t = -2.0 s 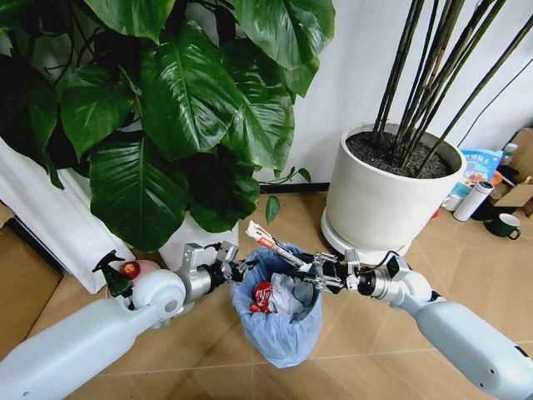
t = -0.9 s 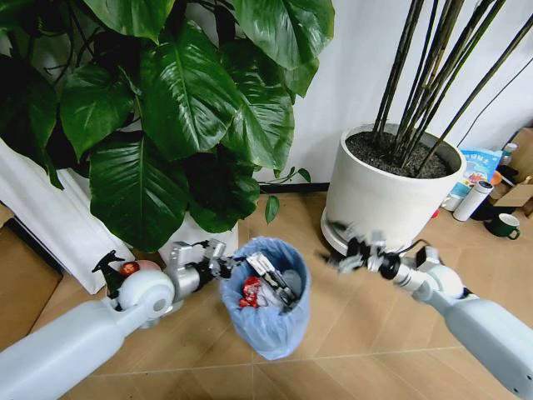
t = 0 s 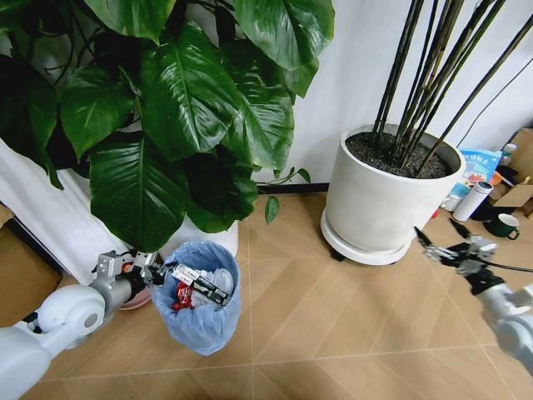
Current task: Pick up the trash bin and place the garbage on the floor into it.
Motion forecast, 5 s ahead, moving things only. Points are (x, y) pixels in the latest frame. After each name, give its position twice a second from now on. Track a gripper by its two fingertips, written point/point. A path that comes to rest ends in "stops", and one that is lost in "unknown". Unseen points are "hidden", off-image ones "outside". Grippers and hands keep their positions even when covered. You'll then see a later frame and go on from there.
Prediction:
trash bin with blue liner: (197, 296) (186, 297) (176, 304) (169, 304) (156, 312) (151, 323) stops
black and white carton: (201, 285) (189, 287) (180, 294) (172, 294) (159, 303) (154, 313) stops
robot's left gripper: (174, 264)/(174, 264) (162, 265)/(162, 265) (152, 275)/(152, 275) (139, 273)/(140, 273) (126, 285)/(127, 285) (120, 297)/(120, 297) (121, 296)/(121, 296) (120, 295)/(120, 295) stops
robot's right gripper: (449, 220)/(419, 229) (486, 239)/(451, 245) (496, 241)/(460, 245) (498, 254)/(461, 257) (498, 254)/(460, 257) (494, 257)/(457, 262) (493, 258)/(456, 263) (492, 260)/(455, 265) (493, 262)/(457, 267) stops

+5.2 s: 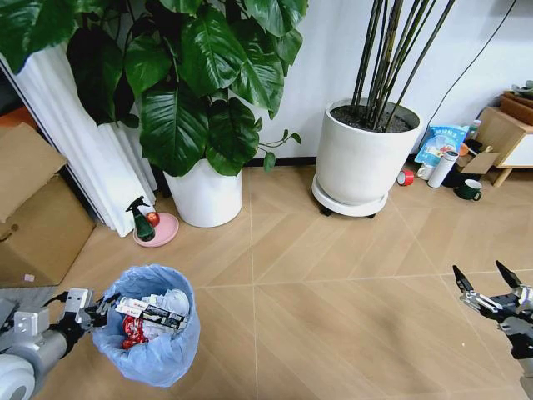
trash bin with blue liner: (147, 324) (147, 326) (146, 327) (146, 328) (145, 328) (146, 334) (148, 335) (152, 329) (146, 329) (152, 334) (153, 333)
black and white carton: (151, 314) (151, 315) (150, 316) (149, 317) (148, 317) (149, 324) (151, 325) (155, 318) (148, 317) (155, 323) (156, 322)
robot's left gripper: (116, 296)/(117, 296) (116, 298)/(116, 298) (114, 299)/(114, 299) (113, 299)/(114, 299) (113, 301)/(113, 301) (119, 309)/(119, 309) (111, 313)/(111, 313) (118, 303)/(118, 303) (110, 300)/(110, 300) (117, 308)/(117, 308) (117, 304)/(117, 304)
robot's right gripper: (495, 263)/(458, 269) (494, 263)/(458, 269) (494, 264)/(458, 270) (494, 265)/(457, 271) (489, 265)/(454, 272) (483, 267)/(449, 276) (477, 264)/(443, 273) (480, 262)/(446, 270) (467, 258)/(434, 267) (472, 282)/(438, 288) (476, 278)/(442, 283)

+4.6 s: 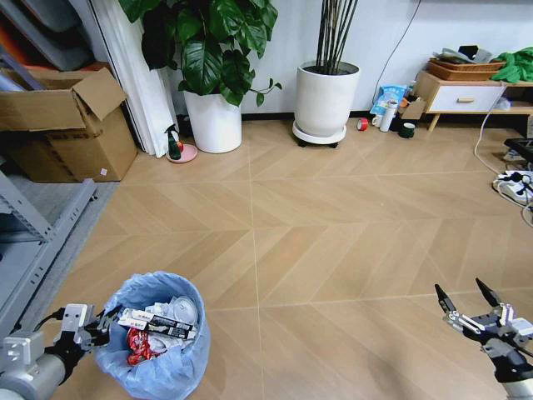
trash bin with blue liner: (153, 336) (153, 333) (151, 330) (149, 331) (149, 330) (154, 329) (158, 319) (159, 288) stops
black and white carton: (157, 325) (156, 322) (154, 319) (152, 319) (152, 319) (156, 319) (159, 310) (158, 282) (158, 278) stops
robot's left gripper: (118, 309)/(119, 309) (118, 302)/(118, 302) (115, 302)/(115, 302) (115, 302)/(115, 302) (114, 302)/(114, 302) (119, 306)/(119, 306) (124, 301)/(124, 301) (124, 281)/(124, 281) (125, 269)/(132, 268) (103, 260)/(129, 256) (73, 257)/(110, 252)
robot's right gripper: (474, 281)/(440, 288) (477, 278)/(442, 283) (477, 279)/(443, 284) (479, 283)/(445, 287) (483, 285)/(447, 289) (483, 286)/(447, 291) (480, 282)/(443, 289) (487, 291)/(448, 298) (486, 294)/(447, 300) (490, 294)/(450, 298) (489, 295)/(447, 301)

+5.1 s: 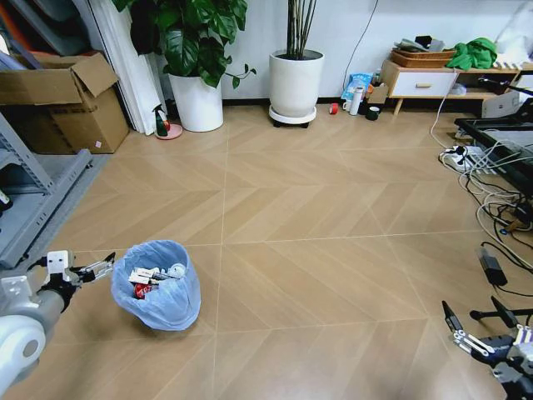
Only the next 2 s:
robot's left gripper: (76, 259)/(112, 255) (92, 266)/(127, 264) (111, 282)/(144, 278) (100, 271)/(133, 265) (97, 272)/(130, 266)
robot's right gripper: (489, 299)/(447, 305) (475, 266)/(438, 265) (412, 227)/(383, 231) (386, 228)/(360, 232) (379, 232)/(353, 236)

